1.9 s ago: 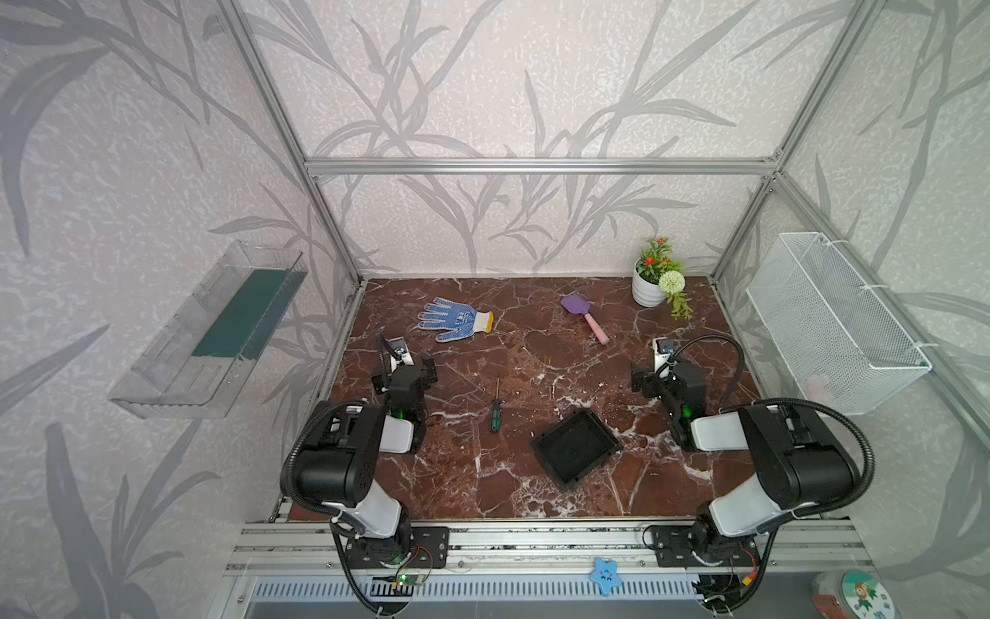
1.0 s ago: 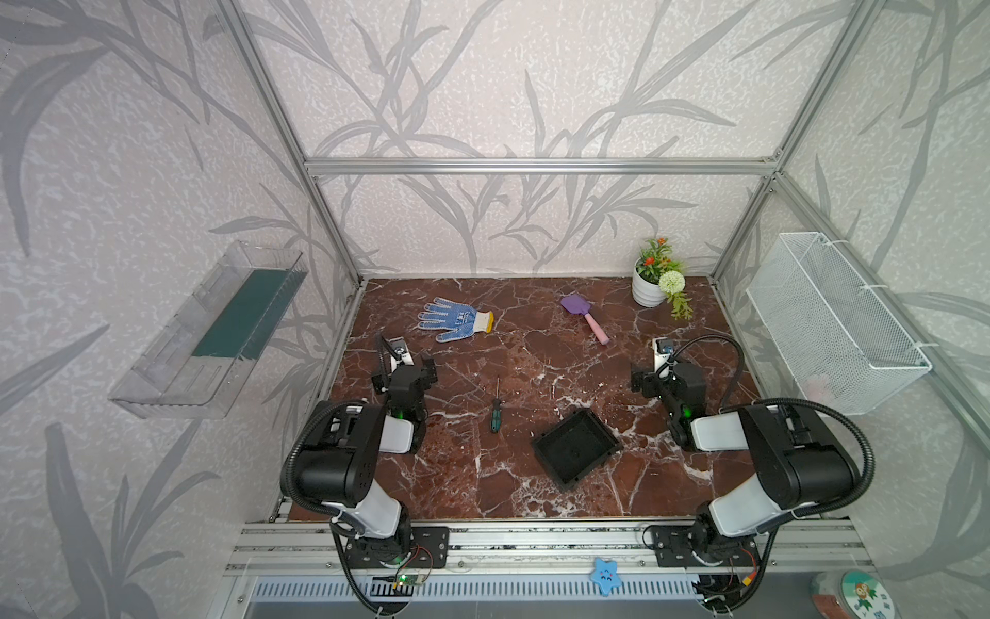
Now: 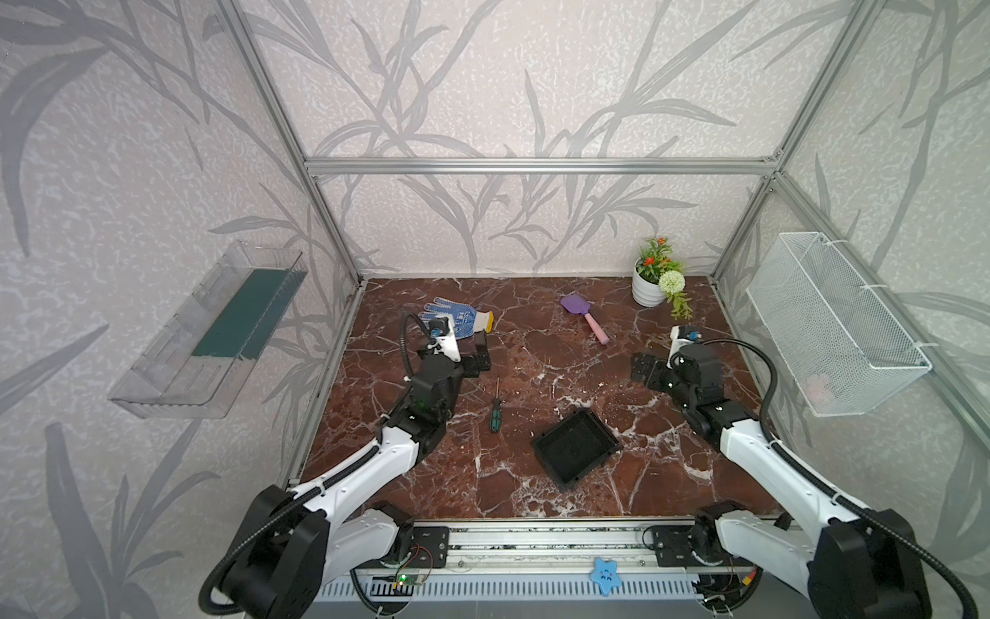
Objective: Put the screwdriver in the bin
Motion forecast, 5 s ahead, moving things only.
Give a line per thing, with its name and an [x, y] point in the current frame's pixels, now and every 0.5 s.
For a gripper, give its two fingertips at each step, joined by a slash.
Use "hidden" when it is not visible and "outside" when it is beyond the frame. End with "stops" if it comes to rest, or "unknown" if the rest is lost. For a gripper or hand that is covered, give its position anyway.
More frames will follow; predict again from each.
black square bin: [575, 447] [575, 447] [575, 447] [574, 418] [558, 367] [537, 356] stops
robot's left gripper: [442, 331]/[482, 329] [487, 361]/[522, 365] [477, 359]/[512, 356] [475, 362]/[508, 354] [470, 358]/[502, 348] [459, 364]/[489, 350] [463, 366]/[493, 353] [444, 384]/[465, 362] [441, 401]/[457, 375] stops
robot's right gripper: [633, 356]/[667, 364] [591, 414]/[623, 408] [593, 431]/[611, 426] [602, 410]/[610, 409] [580, 360]/[587, 360] [560, 351]/[567, 350] [553, 339]/[571, 337] [501, 390]/[523, 383] [486, 417]/[507, 410] [493, 423]/[502, 418] [513, 424]/[521, 419]

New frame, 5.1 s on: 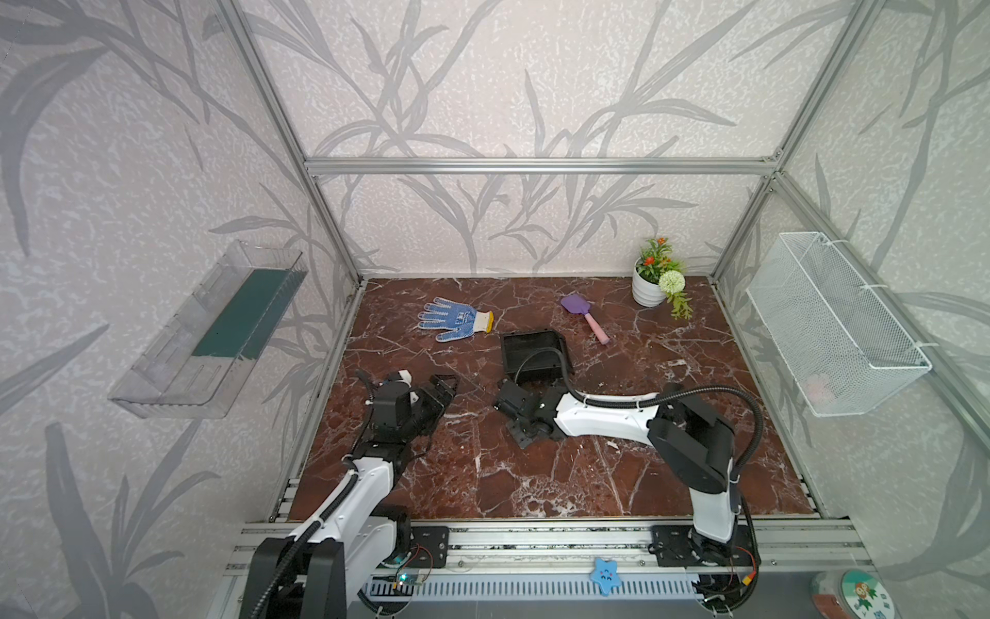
robot's left gripper: [444, 401]/[459, 376] [469, 384]/[490, 367] [489, 379]/[514, 369] [483, 376]/[509, 366] [481, 379]/[508, 368] stops
robot's right gripper: [520, 426]/[527, 421] [552, 412]/[559, 405] [561, 356]/[568, 350] [549, 357]/[553, 350] [549, 363]/[552, 356] [553, 364]/[556, 356] [555, 362]/[558, 354] [559, 367]/[562, 359] [552, 372]/[555, 364] [543, 374]/[546, 366] [541, 377]/[546, 365]

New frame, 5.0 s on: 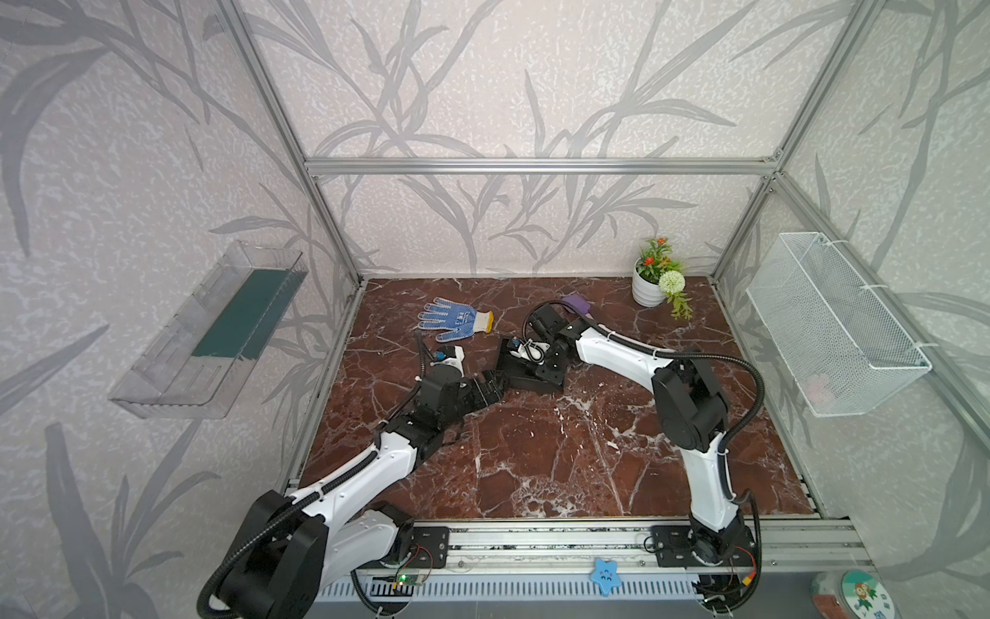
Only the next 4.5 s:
robot's left gripper: [476, 383]/[505, 373] [475, 383]/[504, 372] [465, 371]/[495, 359] [421, 355]/[457, 339] [366, 377]/[405, 358] [377, 366]/[413, 353] stops
robot's right gripper: [541, 377]/[546, 365] [540, 362]/[550, 345] [564, 335]/[593, 315] [641, 339]/[681, 343] [666, 358]/[707, 367] [664, 362]/[705, 370] [661, 360]/[701, 368] [660, 361]/[700, 369] [647, 361]/[685, 362] [644, 359]/[681, 359]

